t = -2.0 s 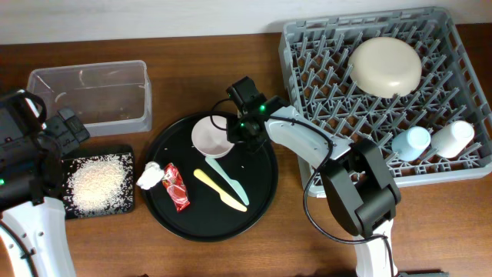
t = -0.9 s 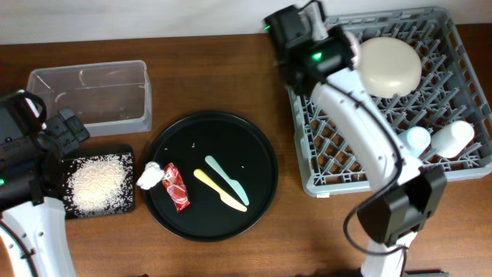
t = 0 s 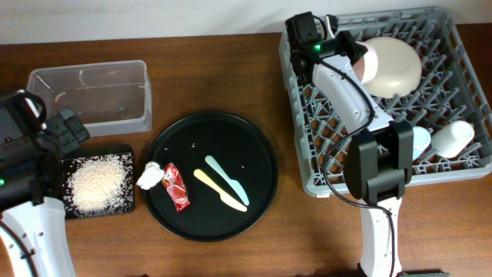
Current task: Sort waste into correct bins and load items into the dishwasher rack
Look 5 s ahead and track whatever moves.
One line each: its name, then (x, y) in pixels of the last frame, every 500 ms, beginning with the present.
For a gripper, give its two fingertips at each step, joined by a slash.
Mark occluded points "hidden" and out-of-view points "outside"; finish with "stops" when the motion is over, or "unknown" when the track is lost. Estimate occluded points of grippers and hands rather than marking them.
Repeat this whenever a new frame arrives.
small pink bowl: (364, 63) (360, 63) (357, 64) (355, 64) (351, 64) (351, 65) (350, 66) stops
robot's right gripper: (363, 50)/(363, 50) (355, 51)/(355, 51) (356, 50)/(356, 50) (355, 51)/(356, 50) (352, 49)/(352, 49) (350, 53)/(350, 53) (348, 54)/(349, 52) (349, 53)/(349, 52) stops

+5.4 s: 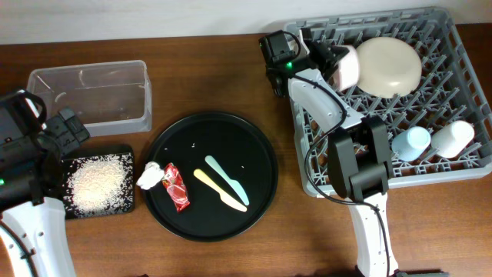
small pink bowl: (345, 68) (338, 58) (326, 54) (317, 66) (317, 66) (317, 66) (317, 66) (317, 66) (317, 66) (317, 66) hidden
robot's right gripper: (344, 58)/(348, 49) (316, 43)/(326, 23) (325, 41)/(336, 21) (328, 21)/(347, 8) outside (239, 49)/(277, 20) (350, 45)/(381, 57) (334, 64)/(353, 74) (331, 72)/(344, 79) (334, 75)/(336, 76) (347, 76)/(348, 76)

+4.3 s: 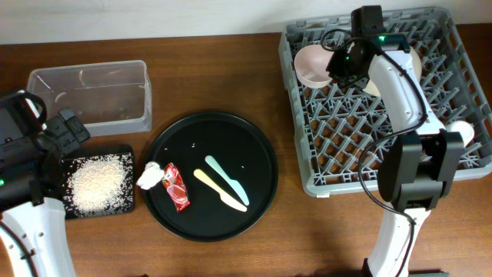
small pink bowl: (317, 66) hidden hidden (367, 53) (373, 51) (361, 61) (353, 65) (349, 66) (340, 72) (331, 78) (327, 80)
robot's right gripper: (332, 73)/(339, 77) (337, 76)/(337, 76) (357, 59)/(357, 58) (371, 36)/(371, 35) (379, 35)/(380, 34) (361, 50)/(361, 50) (354, 52)/(354, 52) (351, 54)/(351, 53) (333, 59)/(337, 54) (281, 71)/(290, 52) (252, 80)/(273, 57)

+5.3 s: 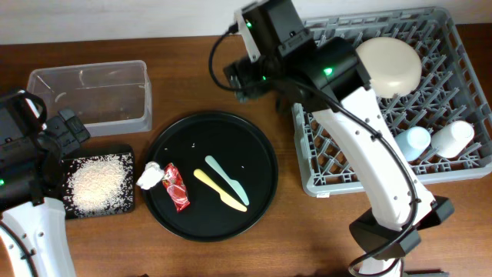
teal plastic knife: (228, 180) (228, 180) (228, 180) (228, 180) (228, 180) (232, 174) (247, 160) (277, 145) (306, 130) (309, 135) (307, 135)
robot's right gripper: (231, 79)/(269, 58) (229, 168)/(244, 155) (224, 195)/(234, 180) (217, 184)/(227, 170) (217, 183)/(227, 172) (226, 175)/(227, 174) (231, 152)/(232, 151) (308, 84)/(309, 84) (313, 106)/(313, 106) (289, 119)/(303, 114) (220, 180)/(228, 169)

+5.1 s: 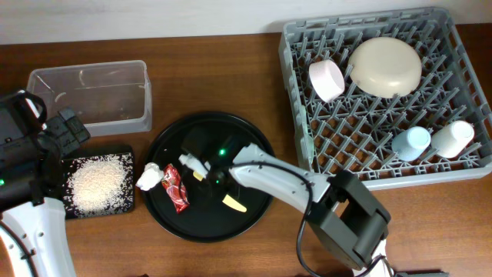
yellow plastic knife: (220, 191) (220, 190) (227, 179) (257, 152) (304, 121) (313, 121) (313, 130) stops
crumpled white tissue: (150, 177) (150, 177) (150, 177) (150, 177) (150, 177) (150, 177) (150, 177) (150, 177) (150, 177) (146, 164) (137, 132)
robot's left gripper: (24, 146)/(70, 121) (24, 146)/(70, 121) (24, 147)/(70, 121) (24, 147)/(70, 121) (24, 147)/(70, 121) (24, 147)/(70, 121) (24, 147)/(70, 121) (56, 120)/(97, 100) (143, 145)/(168, 140) (141, 168)/(164, 164) (157, 177)/(157, 177)
robot's right gripper: (212, 191)/(220, 178) (212, 196)/(218, 183) (221, 186)/(222, 183) (262, 113)/(264, 112) (317, 98)/(320, 97) (304, 110)/(314, 108) (295, 80)/(314, 76) (328, 71)/(379, 63) (320, 71)/(368, 63) stops

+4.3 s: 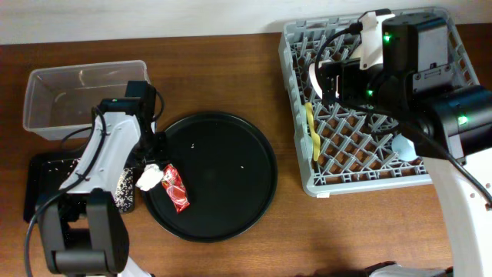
crumpled white tissue: (150, 177) (141, 145) (132, 113) (125, 101) hidden hidden (131, 89) stops
red snack wrapper: (175, 188) (177, 187) (178, 186) (179, 186) (179, 186) (179, 184) (178, 179) (144, 152) (110, 125) (89, 109) (89, 110)
robot's left gripper: (139, 164)/(163, 161) (153, 174)/(163, 173) (147, 119)/(147, 119) (106, 89)/(130, 82) (146, 132)/(168, 129) (164, 184)/(183, 182) (170, 176)/(170, 176) (102, 81)/(102, 81) (69, 98)/(85, 90) (79, 66)/(115, 58) (110, 45)/(160, 43)
robot's right gripper: (320, 73)/(368, 65) (320, 74)/(368, 66) (320, 75)/(368, 66) (320, 78)/(368, 70) (320, 81)/(369, 72) (321, 81)/(368, 72) (321, 83)/(369, 74) (321, 87)/(369, 79) (321, 88)/(369, 80) (322, 89)/(369, 80) (322, 94)/(370, 86)

